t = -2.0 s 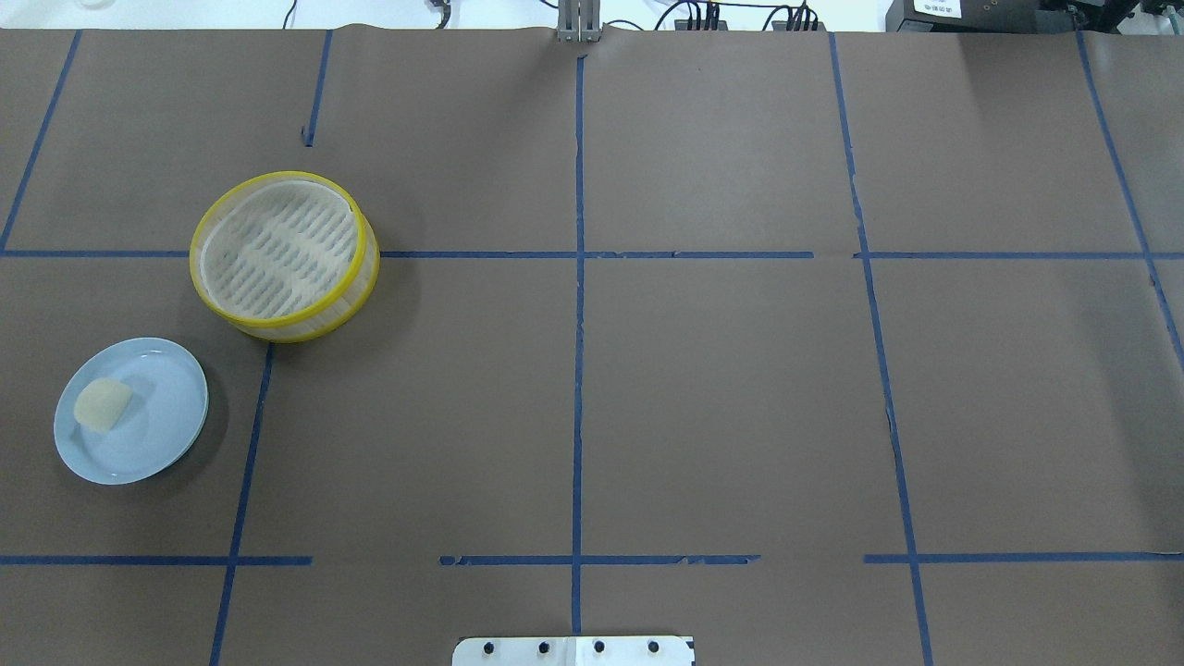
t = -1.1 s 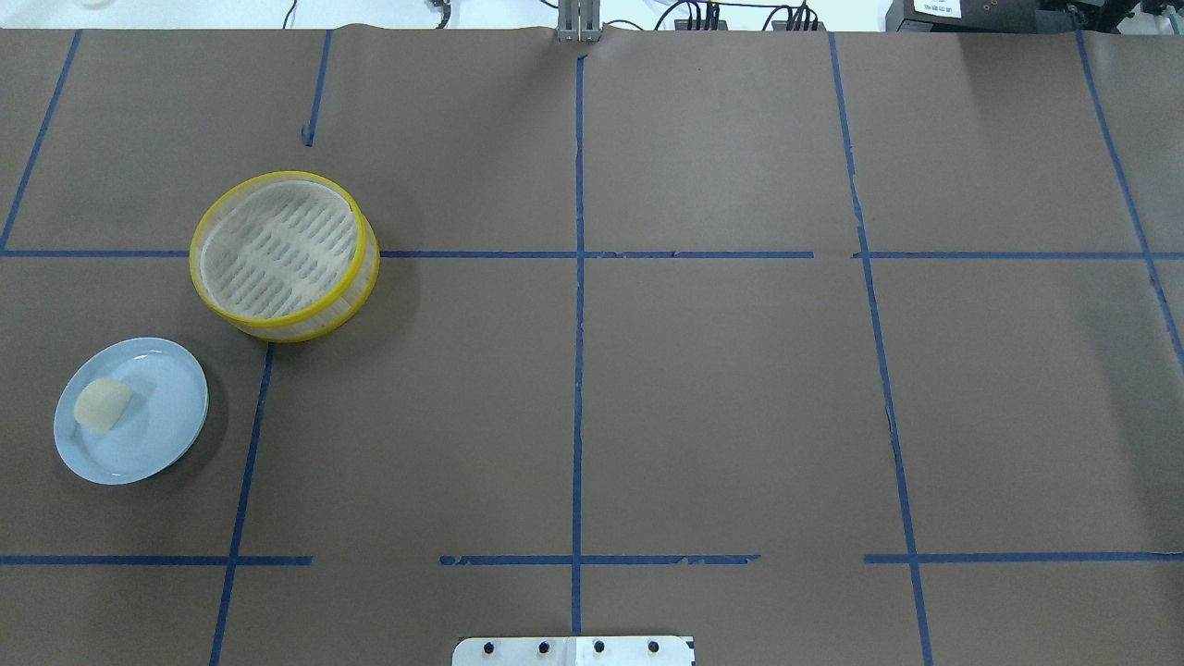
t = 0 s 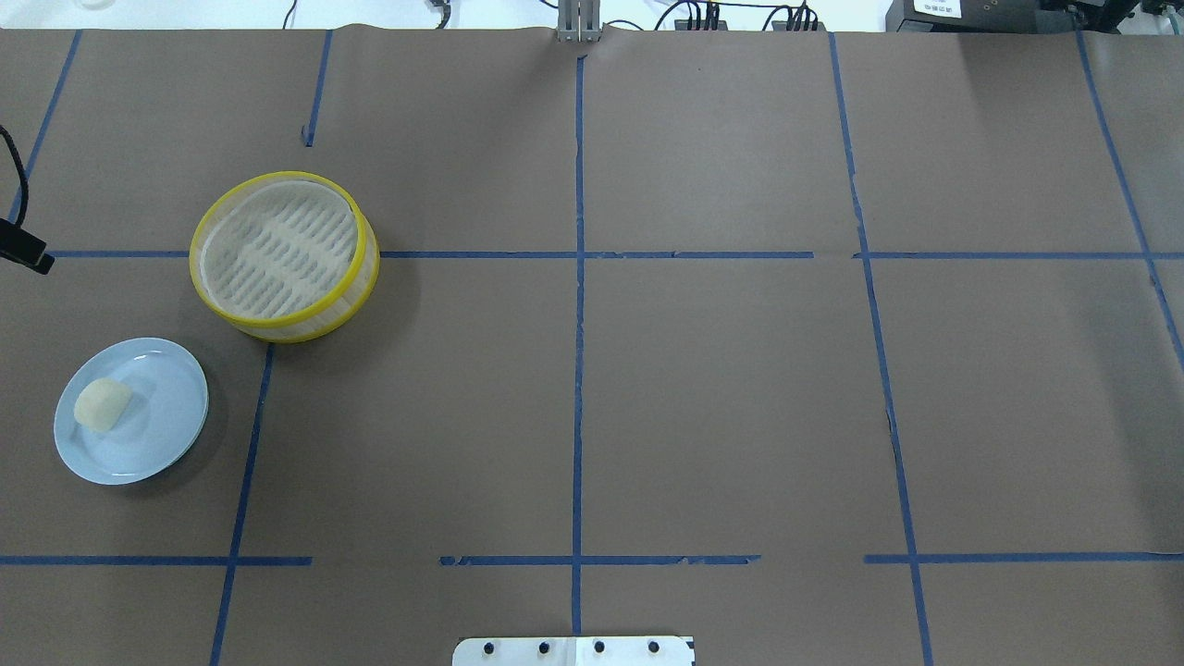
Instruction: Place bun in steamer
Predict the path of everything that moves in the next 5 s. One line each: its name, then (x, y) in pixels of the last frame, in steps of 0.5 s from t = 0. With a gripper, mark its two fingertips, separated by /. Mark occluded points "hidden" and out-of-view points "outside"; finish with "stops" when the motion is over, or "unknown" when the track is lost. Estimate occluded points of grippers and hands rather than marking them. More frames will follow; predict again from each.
white bun: (102, 403) (102, 403) (102, 403) (102, 403) (102, 403) (106, 405) (114, 406) (130, 396) (153, 346) (229, 266) (263, 253)
robot's left gripper: outside/(19, 265) (45, 302)/(110, 322) (44, 372)/(107, 392) (61, 381)/(125, 401) (77, 384)/(134, 403) (86, 393)/(137, 410) (97, 404)/(136, 417) (120, 403)/(142, 411) (153, 343)/(175, 348) (230, 268)/(254, 270) (257, 256)/(281, 256)

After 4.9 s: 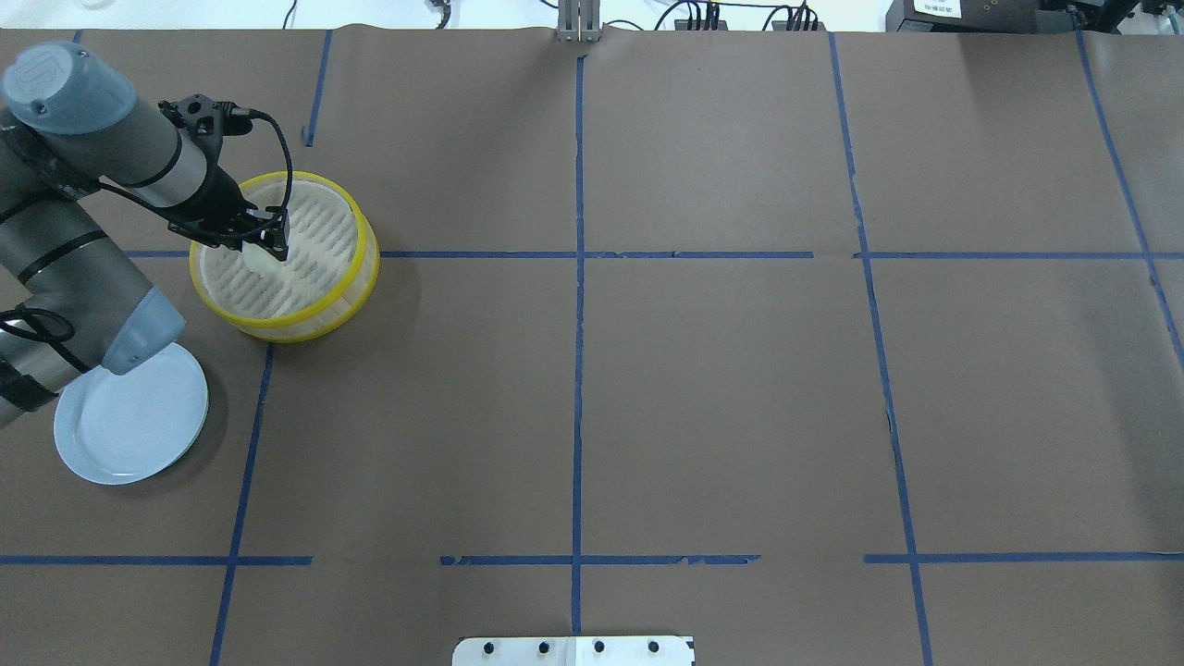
white bun: (263, 252) (269, 262) (276, 272) stops
robot's left gripper: (257, 256)/(281, 256) (259, 260)/(284, 261) (267, 272)/(292, 272) (269, 278)/(298, 279) (246, 263)/(305, 266) (161, 193)/(231, 200) outside outside outside outside outside

